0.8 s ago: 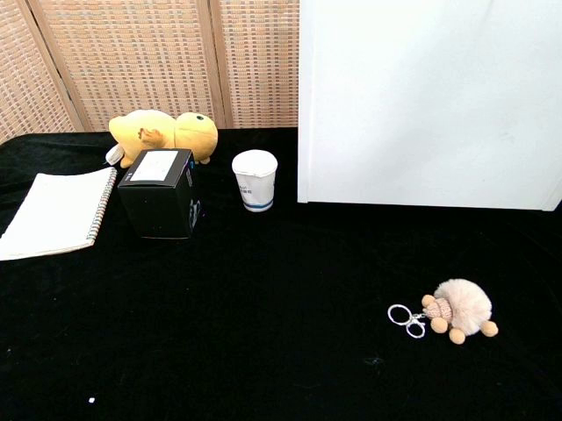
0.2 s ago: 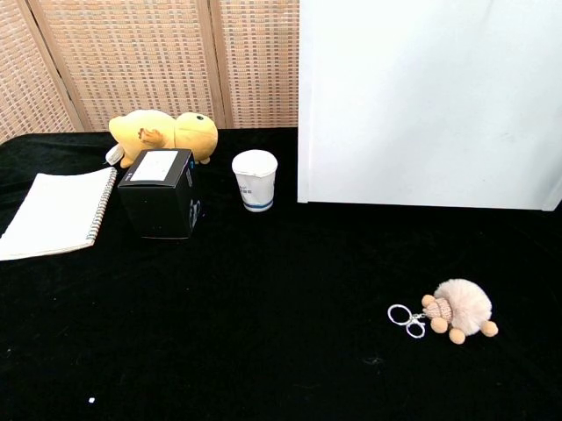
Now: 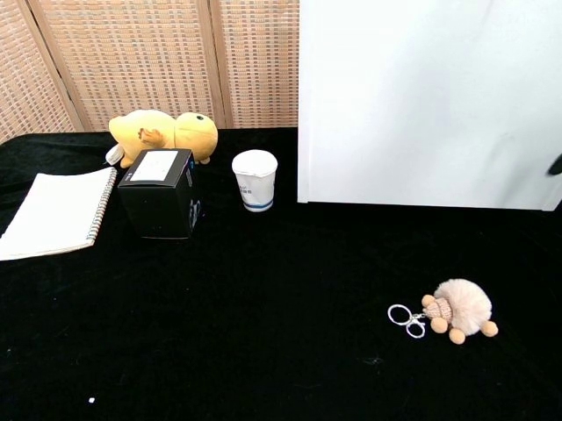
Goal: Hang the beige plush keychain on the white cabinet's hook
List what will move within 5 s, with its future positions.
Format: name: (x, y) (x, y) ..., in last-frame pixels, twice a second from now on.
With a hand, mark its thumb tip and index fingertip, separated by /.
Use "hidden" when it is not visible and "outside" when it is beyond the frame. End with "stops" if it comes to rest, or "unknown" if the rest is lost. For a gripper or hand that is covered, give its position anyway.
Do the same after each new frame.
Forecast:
beige plush keychain: (455, 311) (455, 311) (455, 311) (455, 311) (455, 311) (455, 311) (451, 311) (443, 312) (398, 302) (427, 230) (500, 100)
five-fingered robot hand: (560, 215)/(549, 173) (469, 260)/(442, 243) (396, 295)/(377, 282) (388, 305)/(373, 289) (386, 307)/(378, 297) (388, 311)/(384, 304) (386, 311)/(385, 307) (377, 310)/(378, 307) (361, 261)/(362, 254) (410, 160)/(409, 153) (515, 0)/(511, 0)

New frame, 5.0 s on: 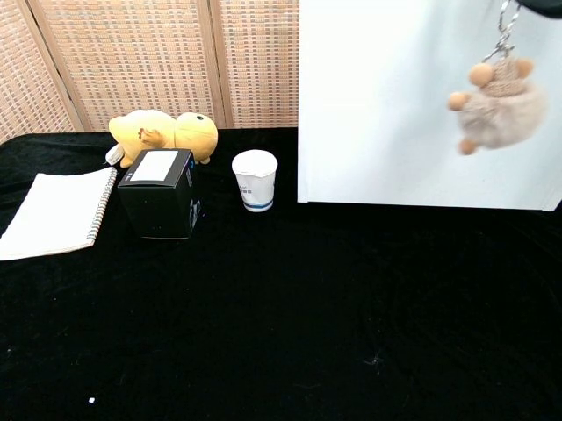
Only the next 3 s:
beige plush keychain: (500, 100) (496, 64) (490, 46) (488, 51) (491, 47) (484, 53) (481, 68)

